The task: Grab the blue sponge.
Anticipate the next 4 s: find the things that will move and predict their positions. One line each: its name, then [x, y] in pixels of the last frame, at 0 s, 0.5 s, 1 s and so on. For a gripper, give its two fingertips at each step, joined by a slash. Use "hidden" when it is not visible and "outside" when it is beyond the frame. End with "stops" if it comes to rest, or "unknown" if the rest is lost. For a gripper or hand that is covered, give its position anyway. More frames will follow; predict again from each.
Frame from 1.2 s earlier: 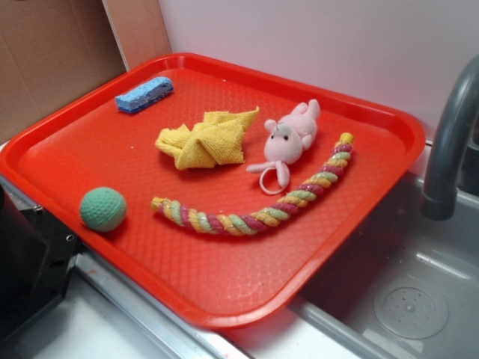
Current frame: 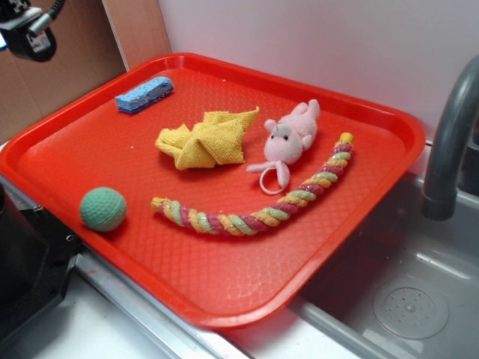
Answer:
blue sponge: [144, 95] [144, 95] [144, 95] [144, 95] [144, 95] [146, 90] [148, 91] [122, 91] [104, 94]
robot's right gripper: [10, 45]/[48, 53] [36, 54]/[80, 63] [105, 80]/[139, 91] [102, 97]/[130, 108] [104, 97]/[132, 110] [131, 94]/[155, 111] [147, 88]/[171, 103] [137, 105]/[151, 112] [100, 103]/[116, 108]

